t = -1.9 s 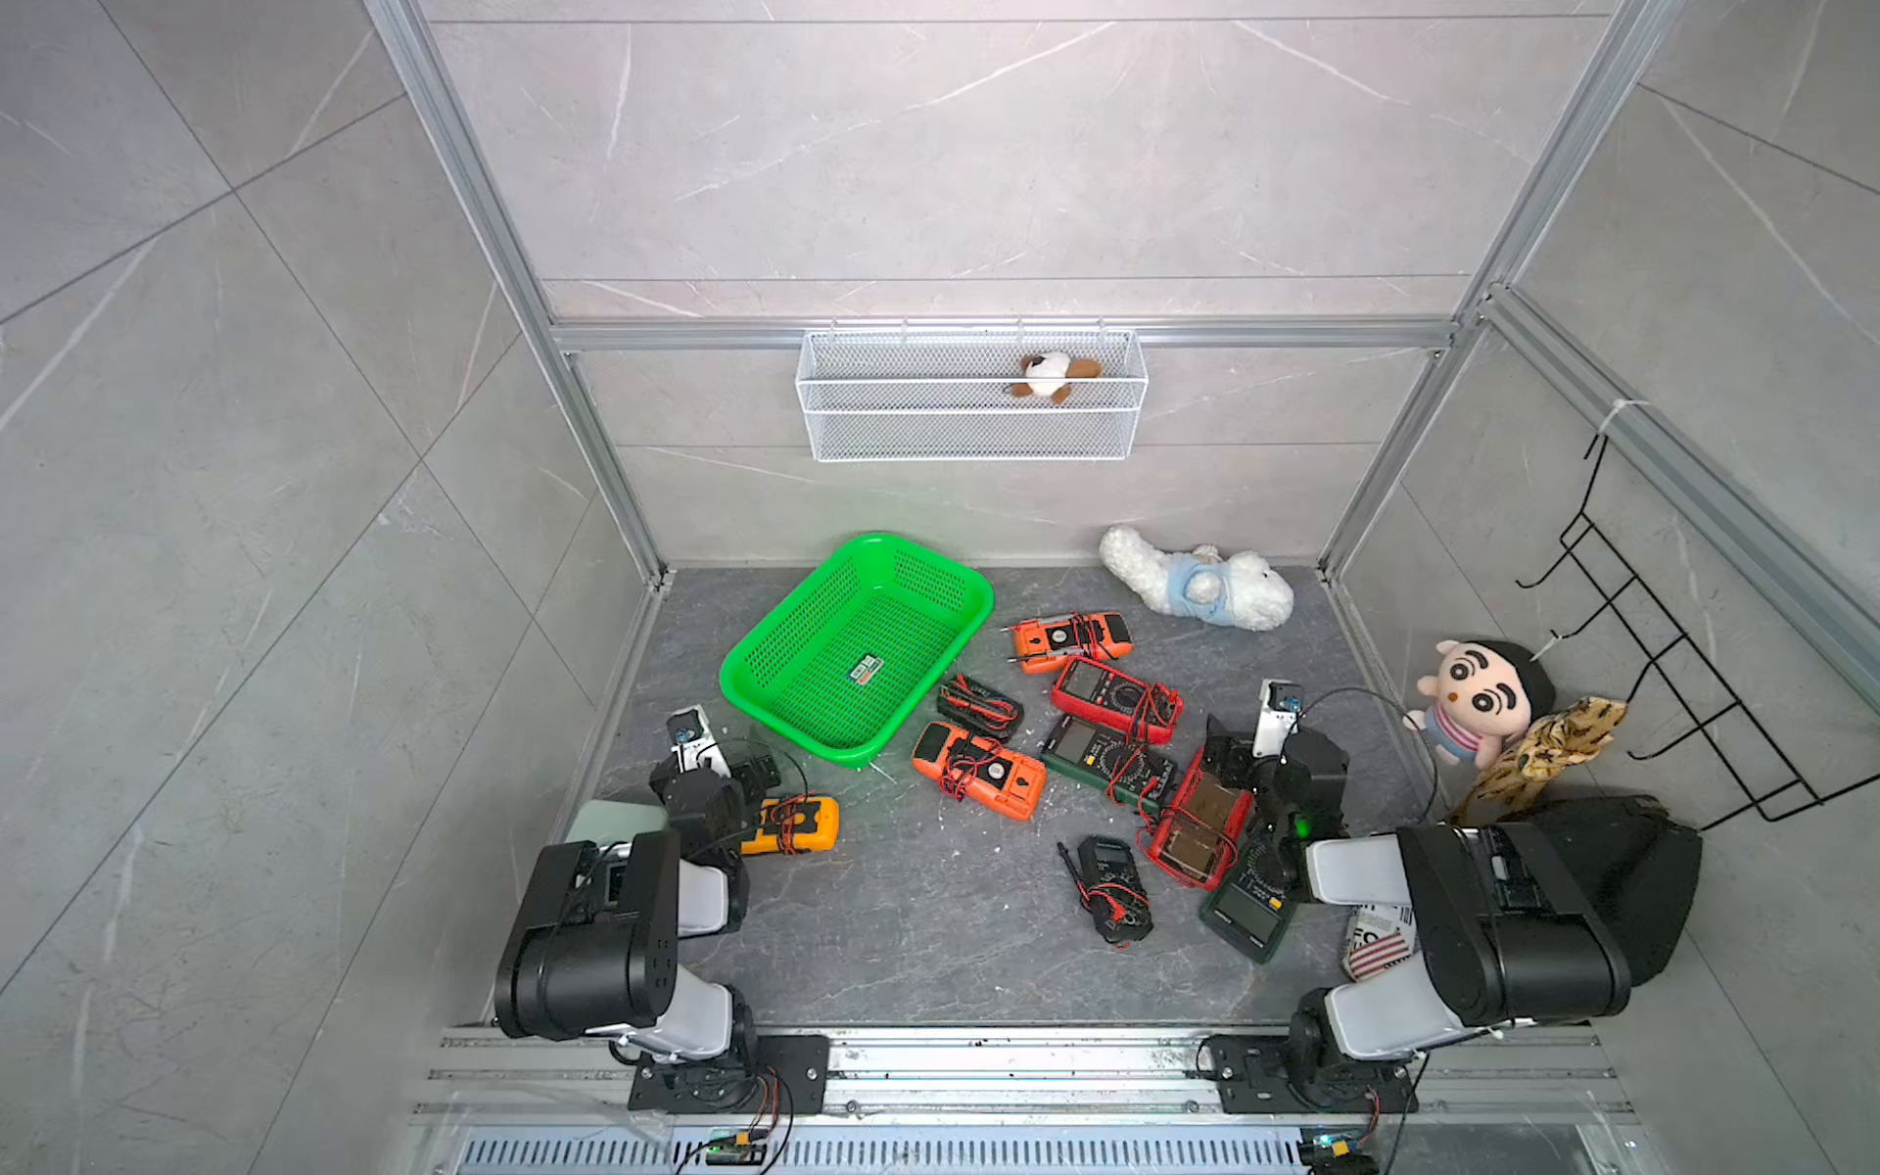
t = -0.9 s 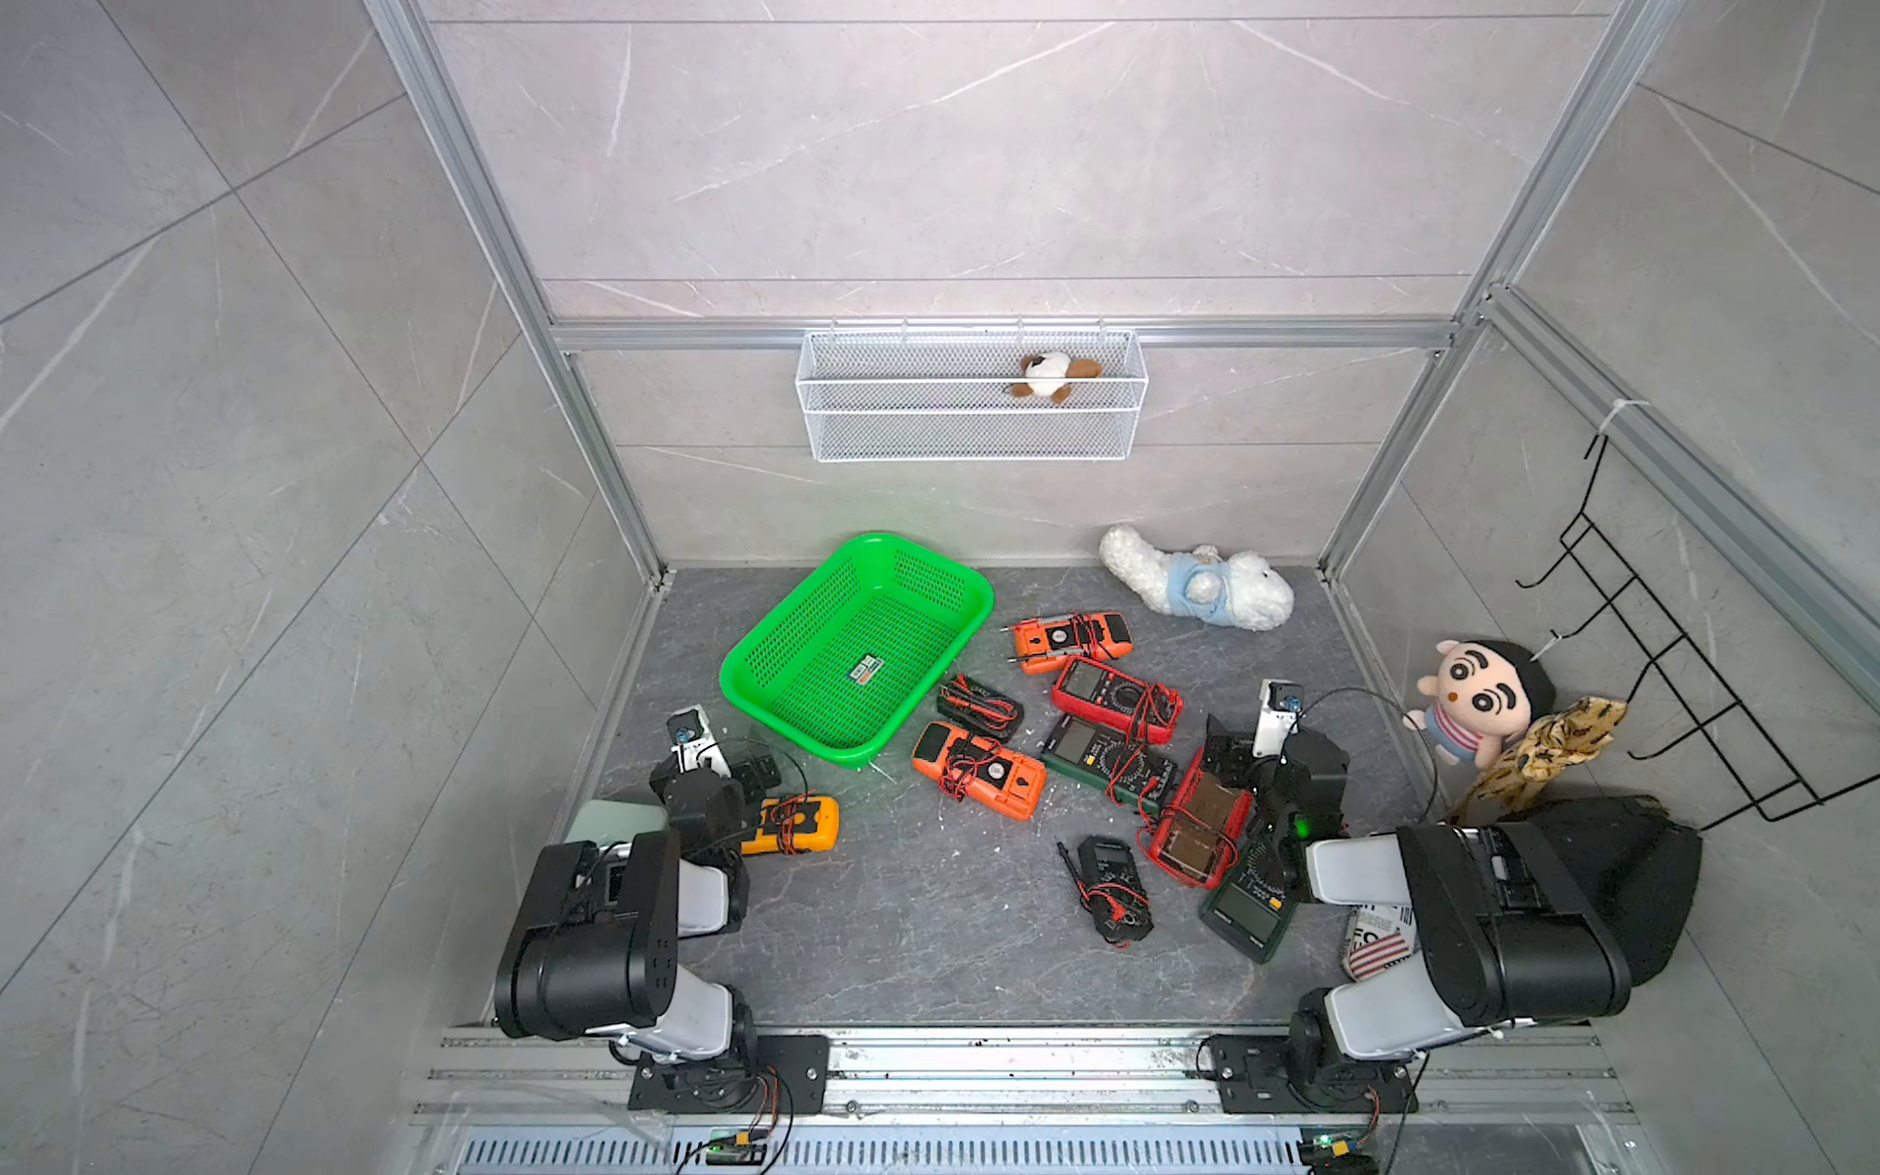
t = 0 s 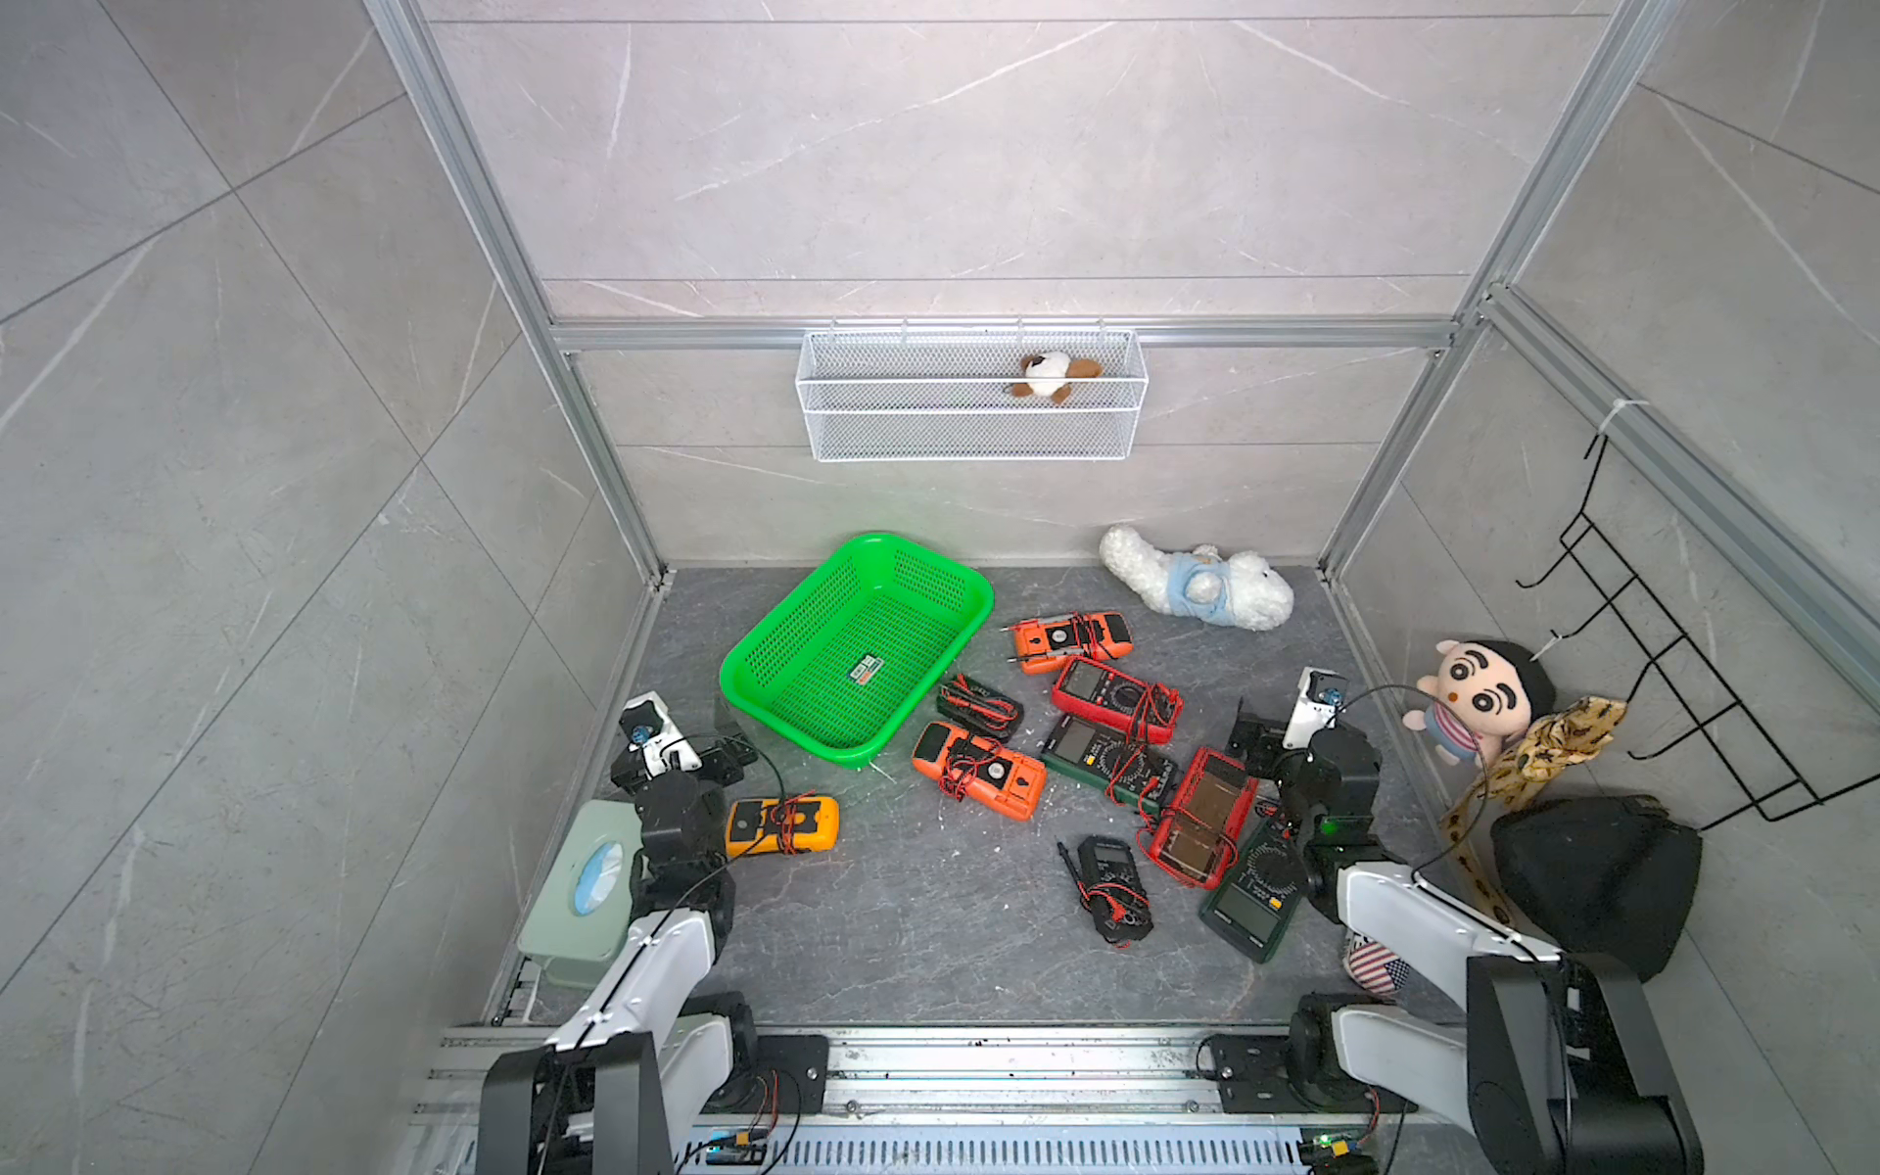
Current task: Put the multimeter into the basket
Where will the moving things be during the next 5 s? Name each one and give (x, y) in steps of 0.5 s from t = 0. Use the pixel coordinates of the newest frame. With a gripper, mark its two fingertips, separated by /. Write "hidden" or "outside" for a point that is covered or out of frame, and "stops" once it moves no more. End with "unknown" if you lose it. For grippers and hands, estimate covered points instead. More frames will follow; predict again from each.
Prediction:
robot's left gripper: (645, 729)/(720, 699) (660, 724)/(734, 695) (755, 654)/(833, 644) (846, 640)/(920, 639) (919, 654)/(991, 664) (958, 657)/(1026, 672) (981, 664)/(1035, 683) (920, 711)/(983, 721) (890, 783)/(945, 774) (900, 784)/(953, 771) (903, 798)/(963, 778)
robot's right gripper: (1242, 701)/(1320, 714) (1248, 708)/(1327, 722) (1254, 705)/(1333, 722) (1258, 702)/(1338, 720) (1256, 708)/(1335, 726) (1260, 705)/(1340, 725) (1270, 698)/(1352, 721) (1165, 698)/(1235, 700) (1010, 710)/(1047, 704) (983, 754)/(1013, 752) (976, 799)/(999, 803)

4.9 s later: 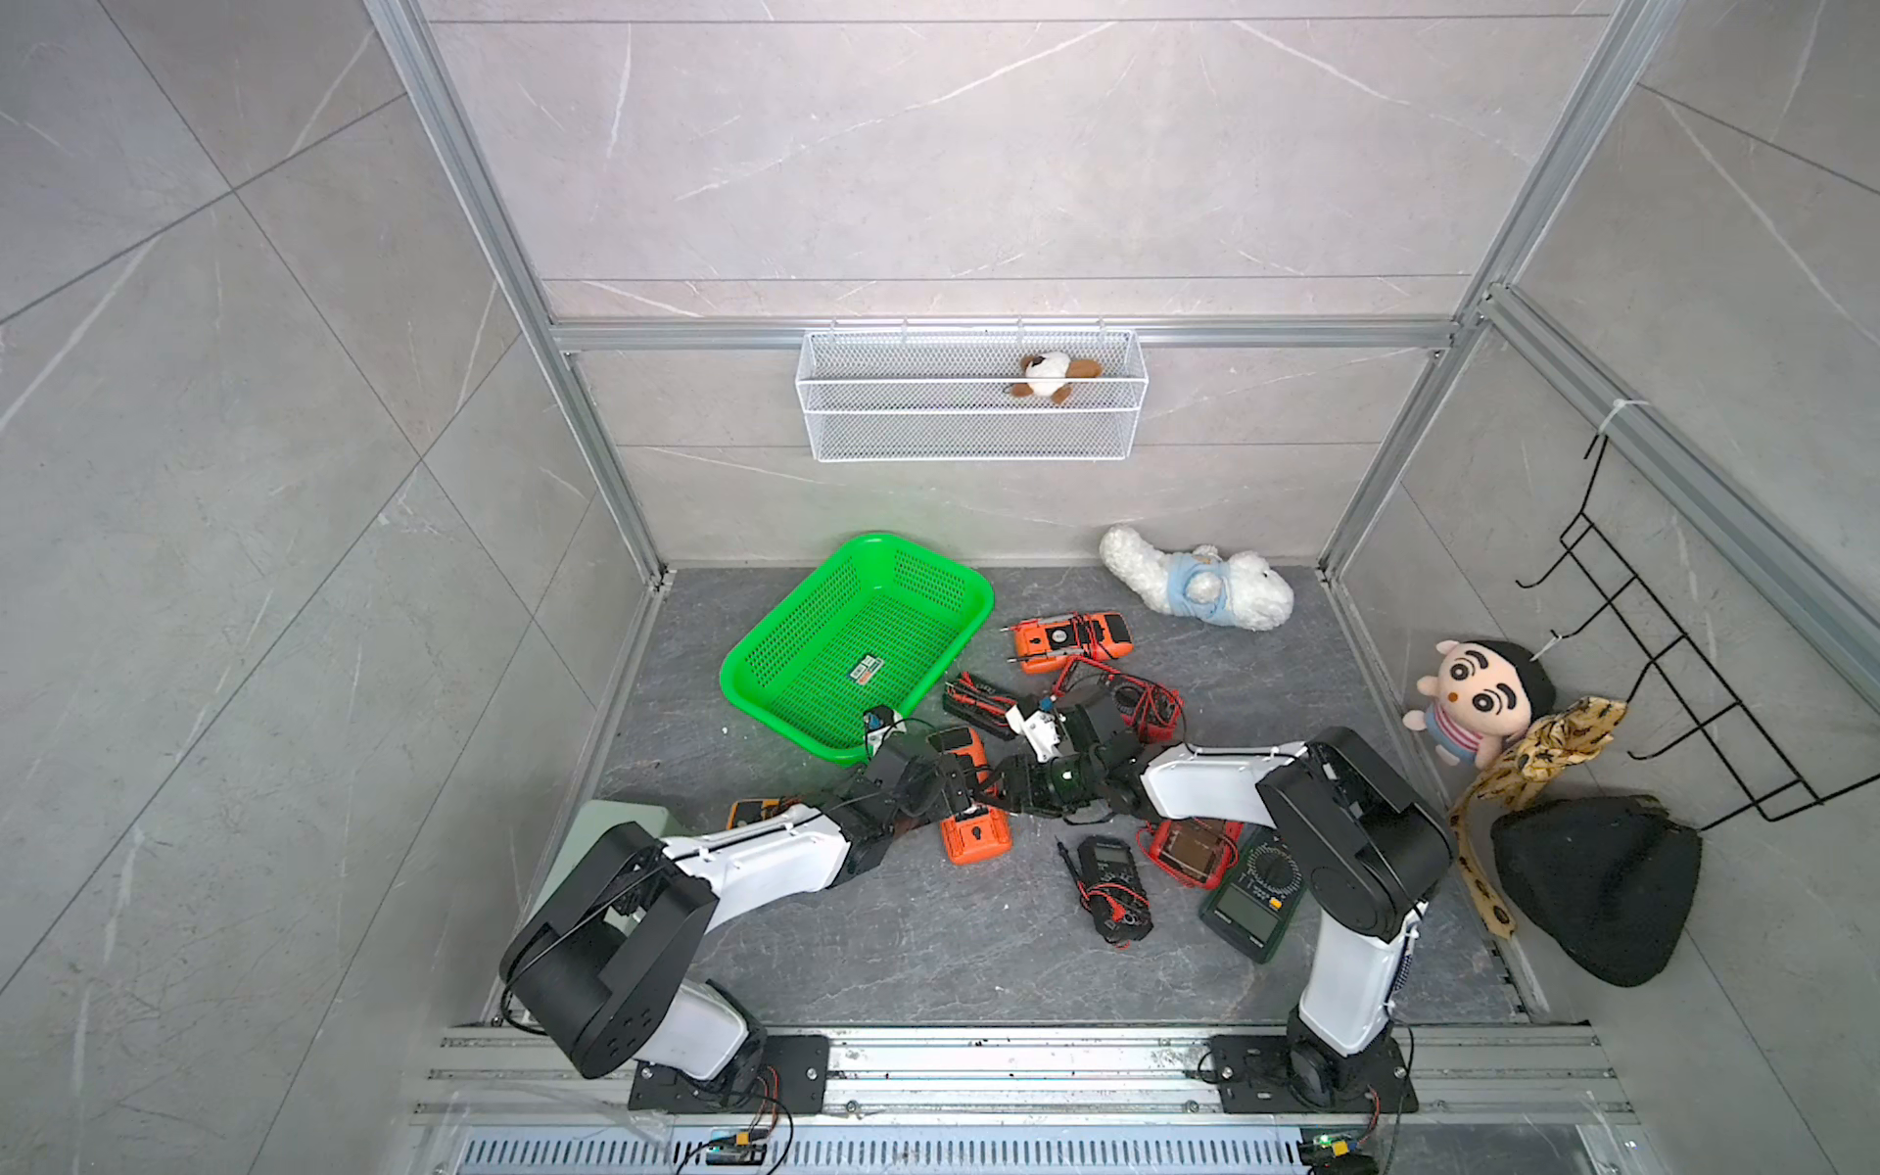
large orange multimeter: (969, 796) (969, 793) (963, 786) (960, 779) (960, 778) (986, 786) (995, 775) (947, 661) (871, 600) (873, 595) (892, 605)
robot's left gripper: (902, 794)/(962, 774) (924, 796)/(978, 778) (933, 781)/(974, 766) (933, 773)/(974, 758) (936, 769)/(969, 758) (954, 765)/(987, 760) (968, 759)/(999, 757) (923, 653)/(955, 645) (823, 597)/(849, 578) (851, 597)/(869, 575) (871, 615)/(885, 593)
robot's right gripper: (975, 796)/(997, 800) (998, 794)/(1018, 798) (989, 781)/(1000, 784) (987, 778)/(999, 781) (988, 779)/(1001, 781) (1012, 779)/(1049, 780) (1054, 750)/(1112, 748) (1086, 720)/(1161, 715) stops

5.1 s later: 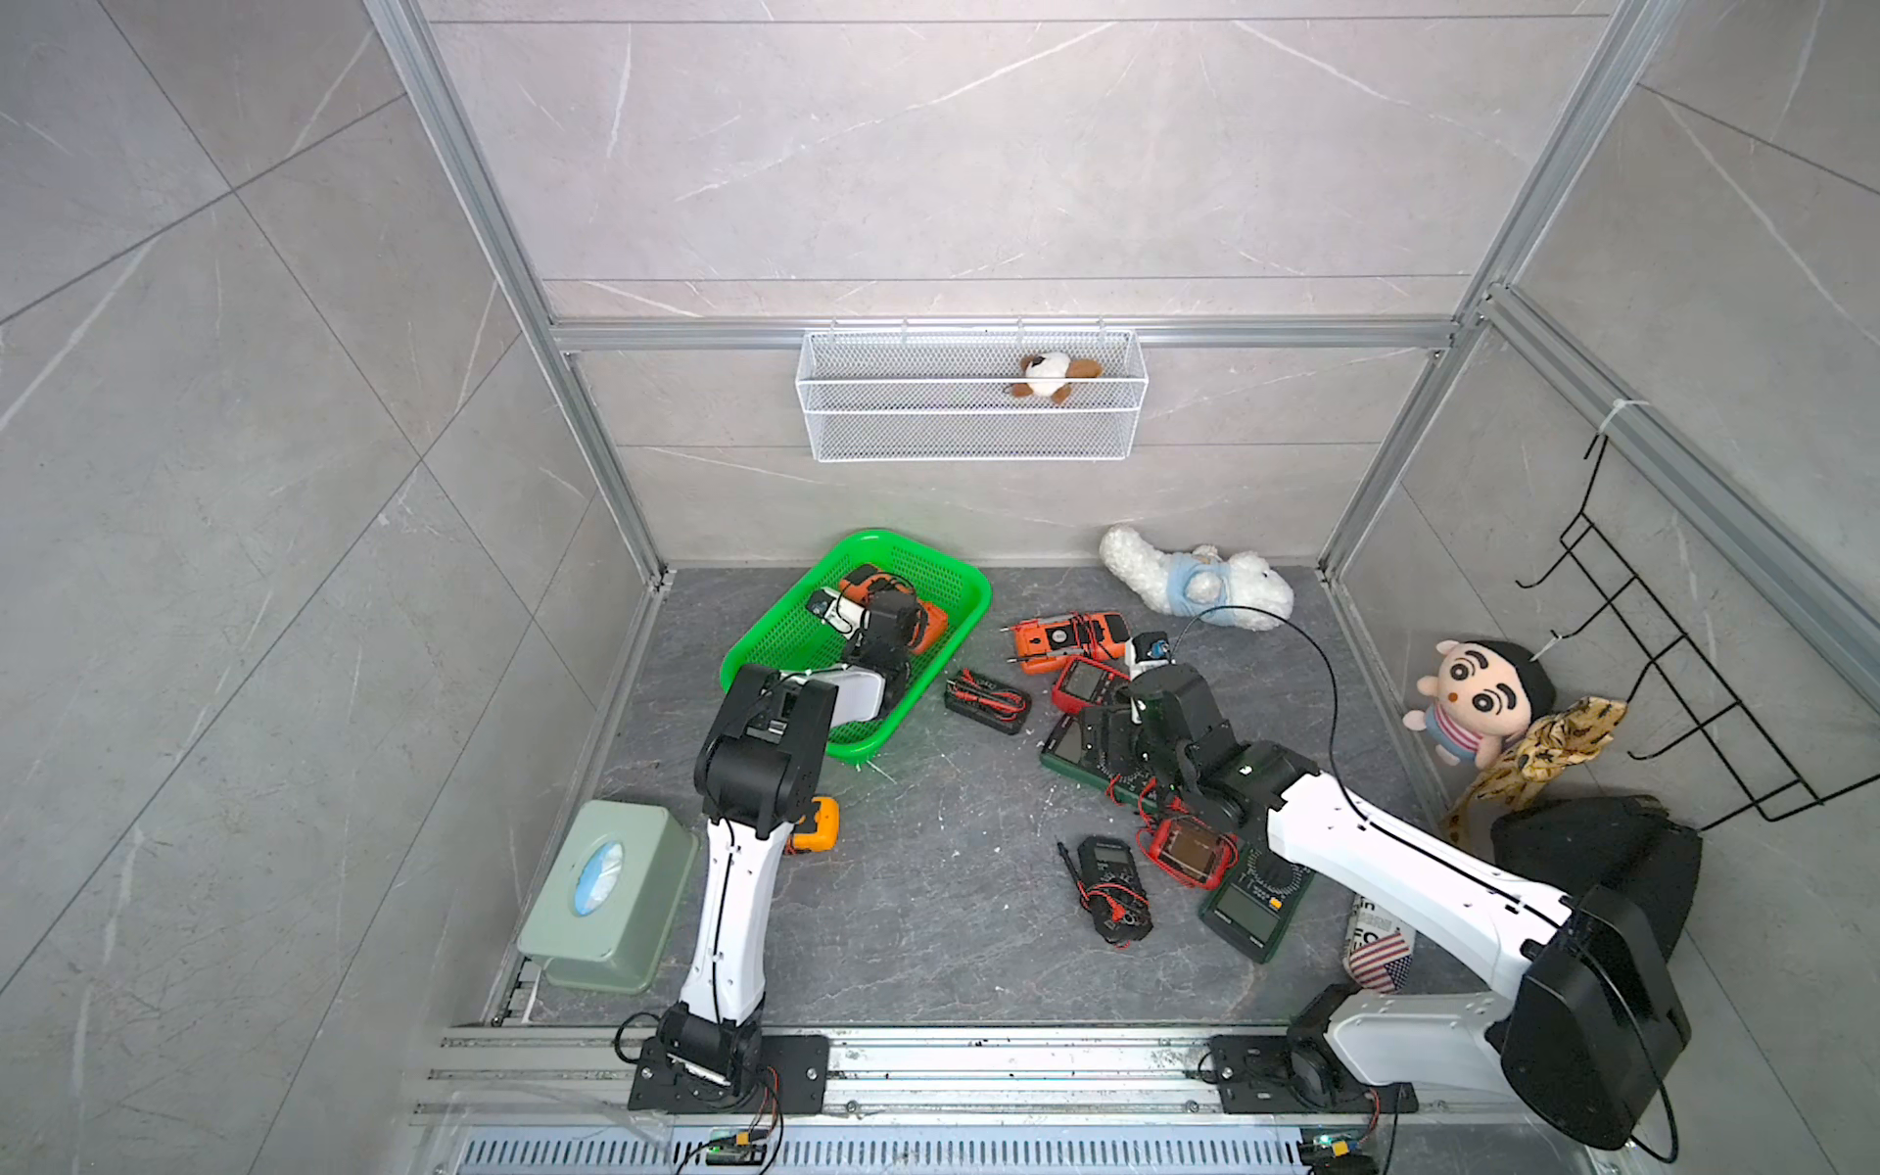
yellow multimeter: (781, 825) (781, 825) (781, 825) (781, 825) (781, 825) (787, 823) (790, 818) (771, 765) (797, 665) (835, 634) (855, 645)
robot's left gripper: (872, 618)/(886, 596) (869, 622)/(902, 576) (814, 629)/(857, 579) (721, 780)/(757, 720) (729, 838)/(755, 765) (752, 853)/(775, 785) (758, 842)/(774, 793) (734, 788)/(751, 733) (755, 658)/(780, 609) (805, 633)/(829, 591) (826, 655)/(849, 617)

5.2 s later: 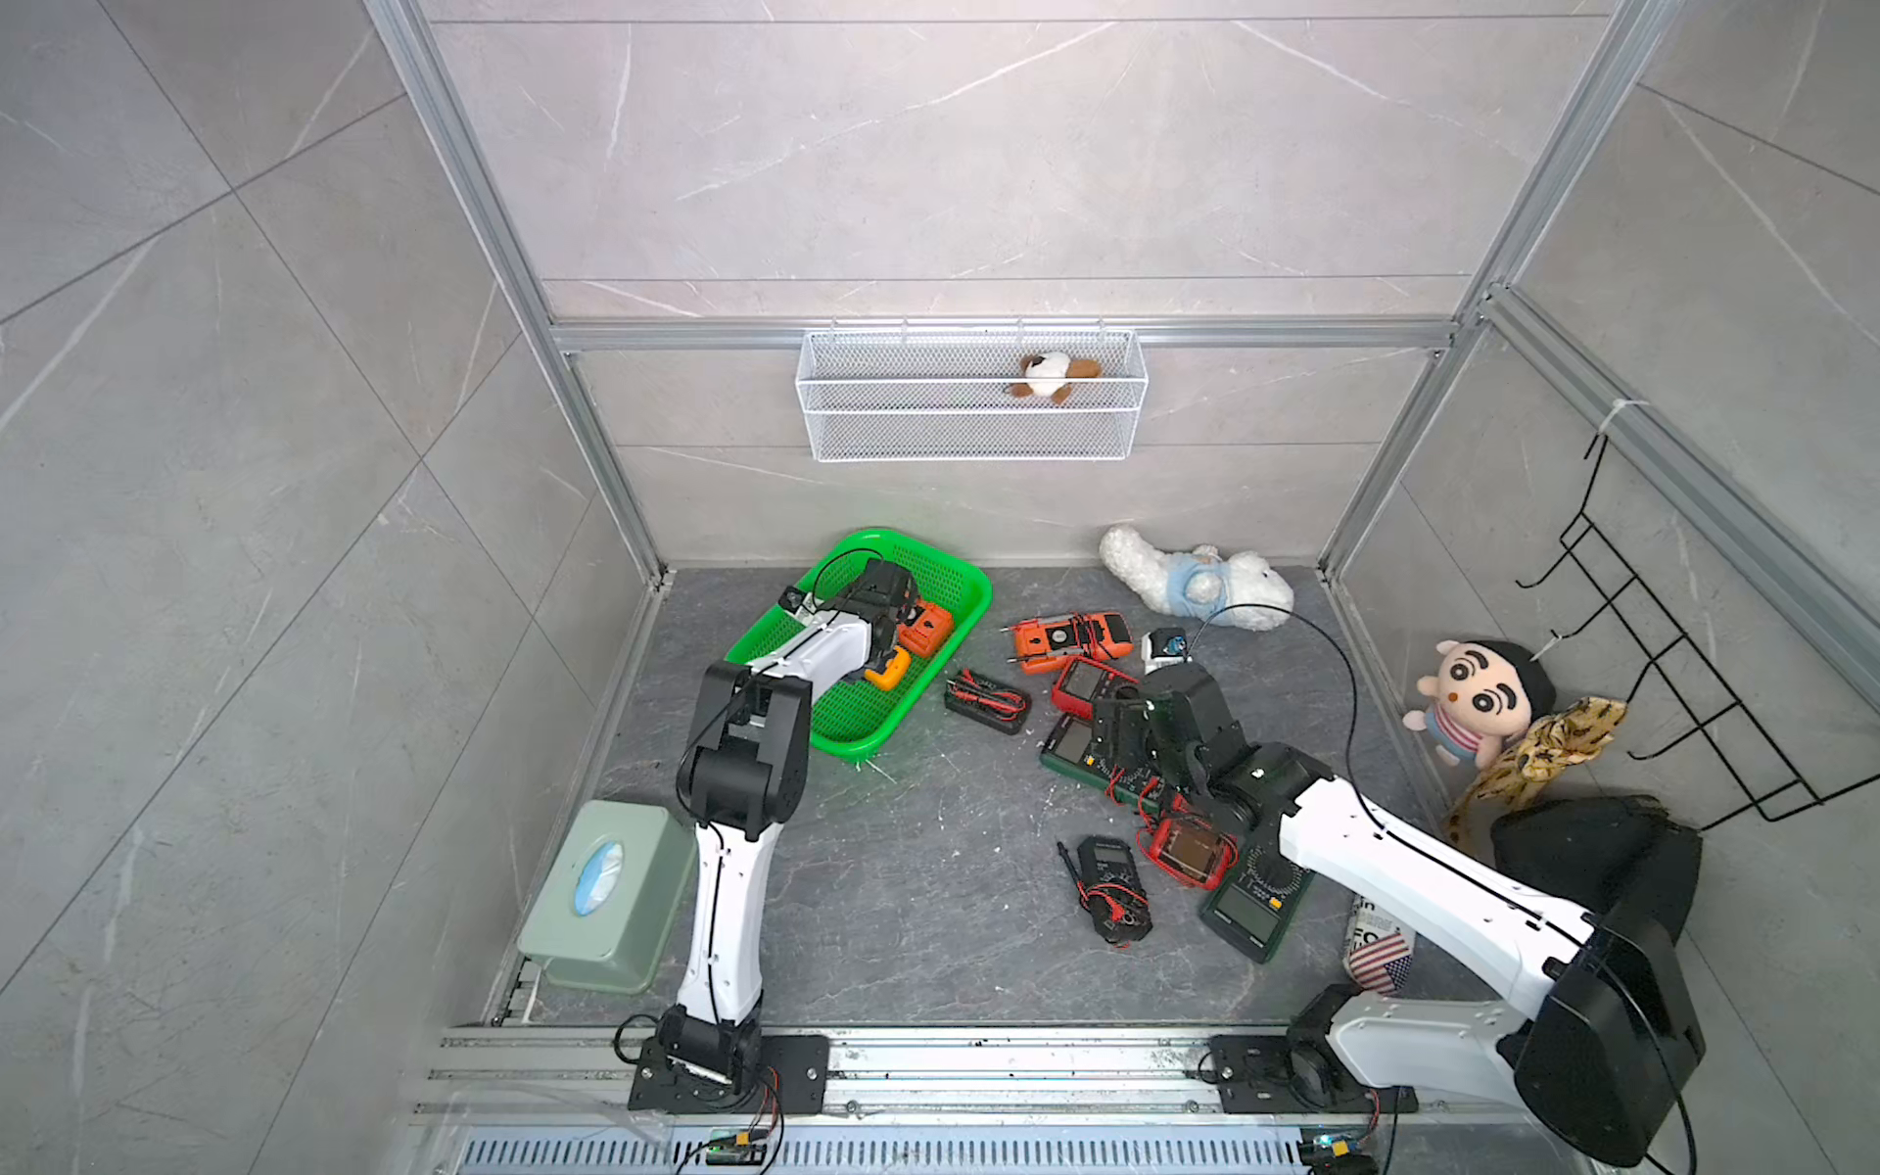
black multimeter with red leads: (1110, 887) (1110, 887) (1110, 887) (1110, 887) (1110, 887) (1110, 887) (1110, 887) (1110, 887) (1110, 887) (1099, 867) (971, 738)
robot's left gripper: (834, 659)/(856, 621) (836, 669)/(867, 618) (825, 662)/(857, 606) (814, 653)/(859, 597) (830, 685)/(889, 643) (838, 706)/(900, 669) (801, 718)/(861, 673) (777, 732)/(834, 683) (764, 733)/(821, 682) (751, 750)/(804, 696) (737, 763)/(784, 704)
robot's right gripper: (1095, 708)/(1171, 705) (1091, 711)/(1167, 708) (1097, 712)/(1173, 711) (1118, 749)/(1194, 753) (1114, 825)/(1187, 836) (1083, 889)/(1155, 899) (1073, 900)/(1132, 899) (1071, 892)/(1146, 882) (1074, 896)/(1148, 887) (1070, 878)/(1120, 865) (942, 724)/(986, 695)

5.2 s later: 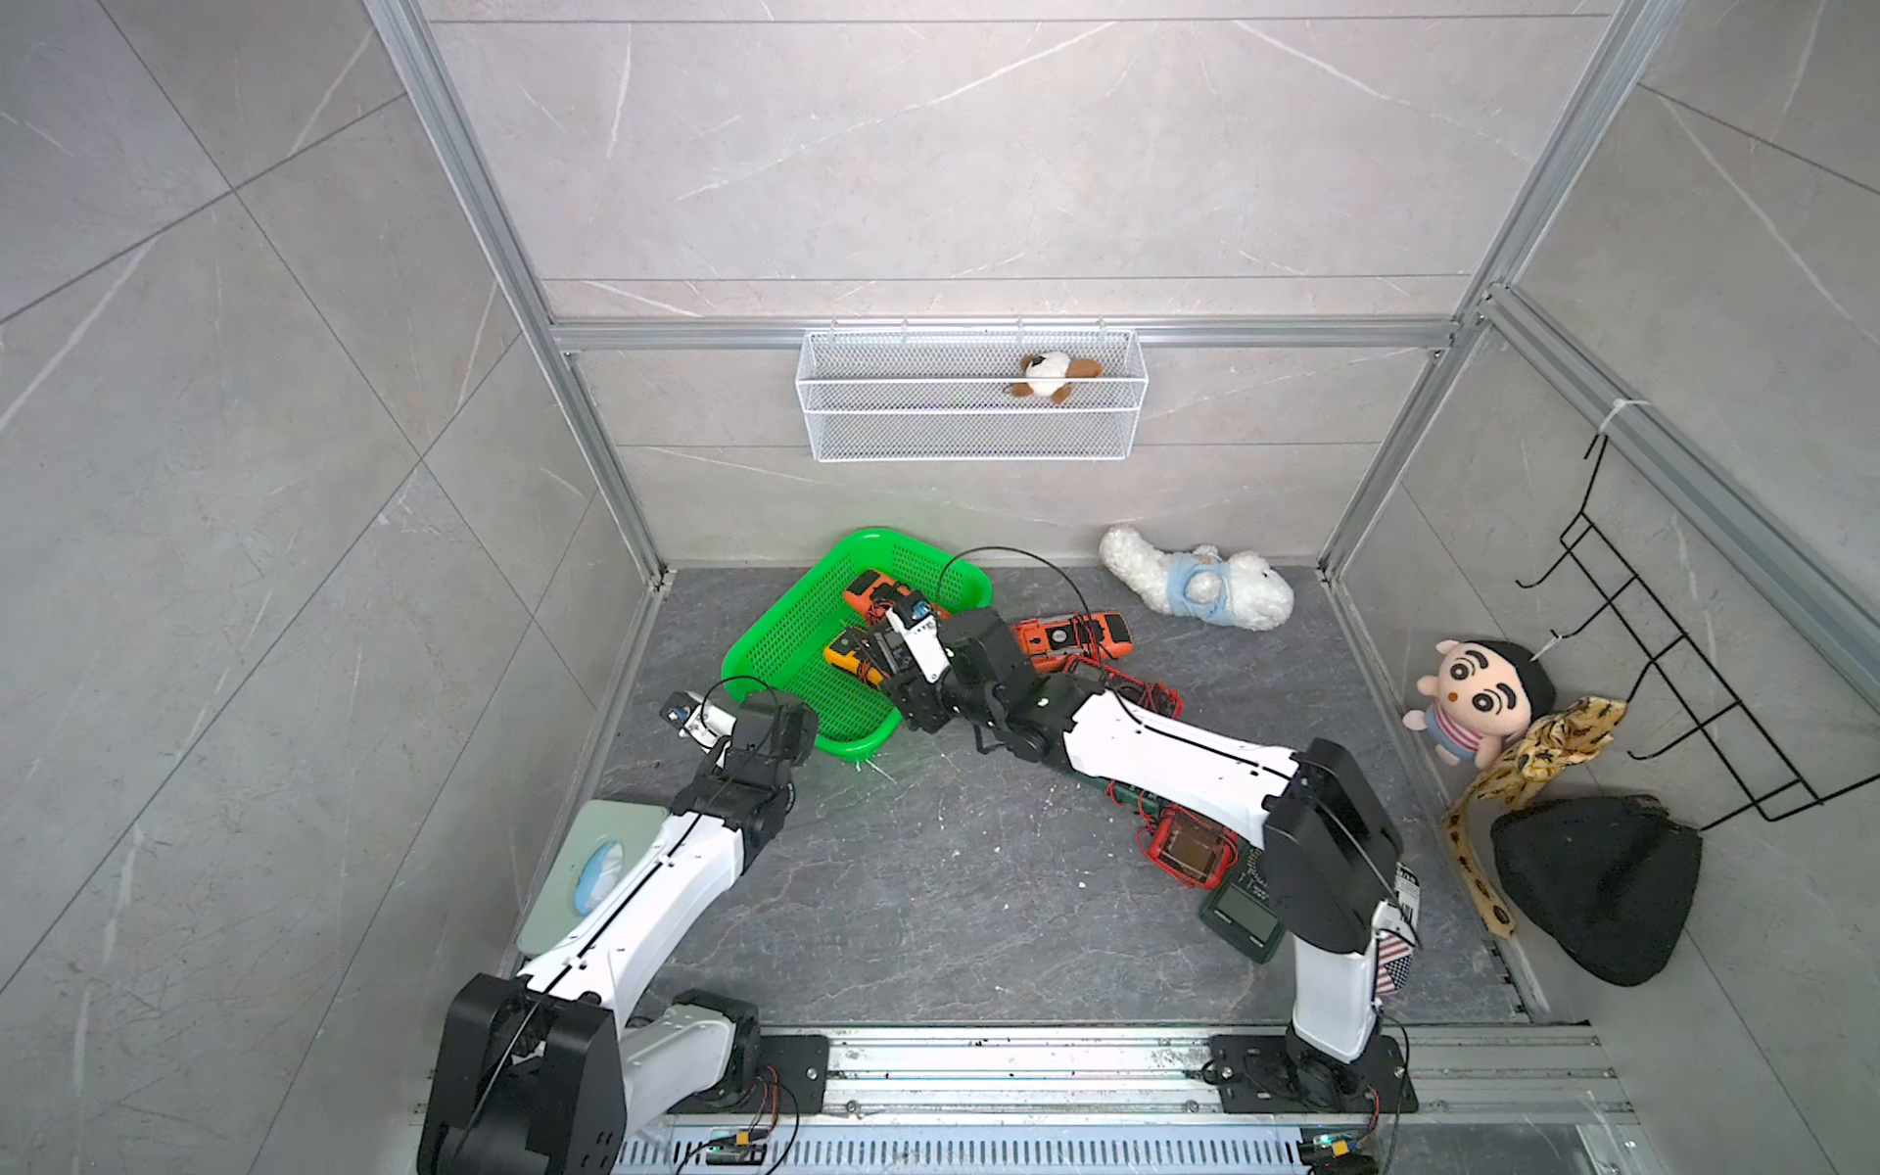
large orange multimeter: (899, 614) (899, 614) (899, 614) (899, 632) (893, 654) stops
yellow multimeter: (869, 661) hidden hidden hidden hidden hidden hidden (869, 717) stops
black multimeter with red leads: (911, 679) (874, 687) (849, 703) (846, 735) (845, 769) stops
green plastic basket: (858, 643) (858, 644) (858, 646) (864, 666) (859, 693) stops
robot's left gripper: (735, 762)/(779, 701) (729, 764)/(771, 701) (706, 762)/(748, 696) (702, 764)/(744, 697) (700, 765)/(742, 698) (697, 768)/(741, 701) (709, 741)/(762, 682) (740, 723)/(796, 672) (834, 692)/(895, 654) stops
robot's right gripper: (884, 683)/(925, 652) (806, 662)/(843, 631) (813, 708)/(847, 679) (834, 750)/(869, 719) (832, 797)/(873, 754) (829, 768)/(881, 715) (855, 721)/(910, 664) (923, 692)/(987, 630) (1058, 668)/(1119, 649) (1036, 675)/(1057, 675) (1015, 664)/(1028, 665)

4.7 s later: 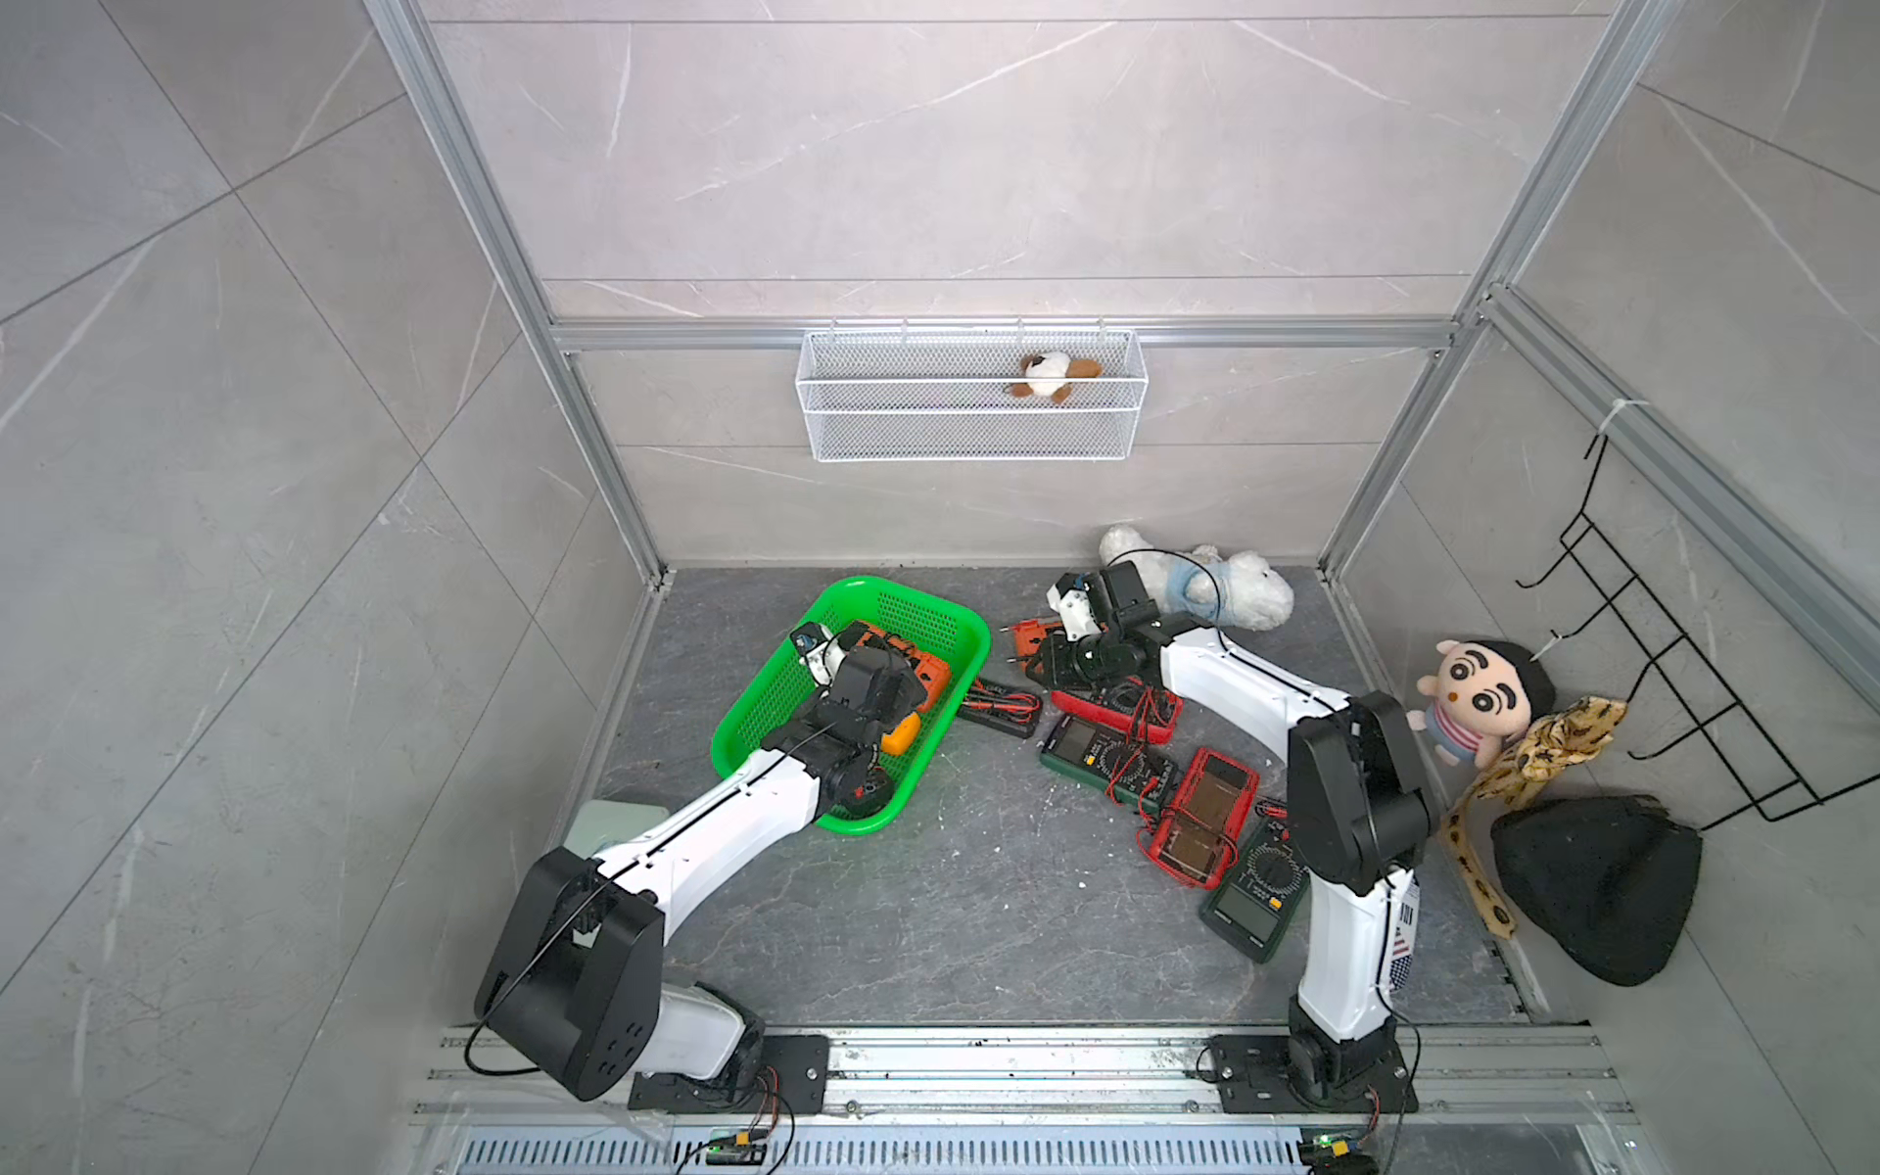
small black and red multimeter: (1002, 705) (1002, 705) (993, 728) (985, 758) (993, 761) (999, 761) (998, 759) (996, 752) hidden hidden (793, 720)
robot's left gripper: (838, 704)/(899, 665) (830, 709)/(890, 668) (839, 709)/(896, 671) (916, 722)/(967, 700) (955, 744)/(1022, 727) (949, 754)/(1013, 739) (957, 753)/(1001, 745) (977, 721)/(1027, 728) (867, 657)/(916, 676) (762, 677)/(811, 692) (766, 705)/(811, 721)
robot's right gripper: (1027, 671)/(1046, 672) (1014, 675)/(1026, 675) (1000, 725)/(1013, 724) (1025, 776)/(1041, 775) (1105, 733)/(1137, 736) (1107, 739)/(1143, 742) (1109, 741)/(1147, 743) (1120, 727)/(1180, 732) (1125, 724)/(1201, 730) (1138, 720)/(1217, 727) (1138, 714)/(1218, 720)

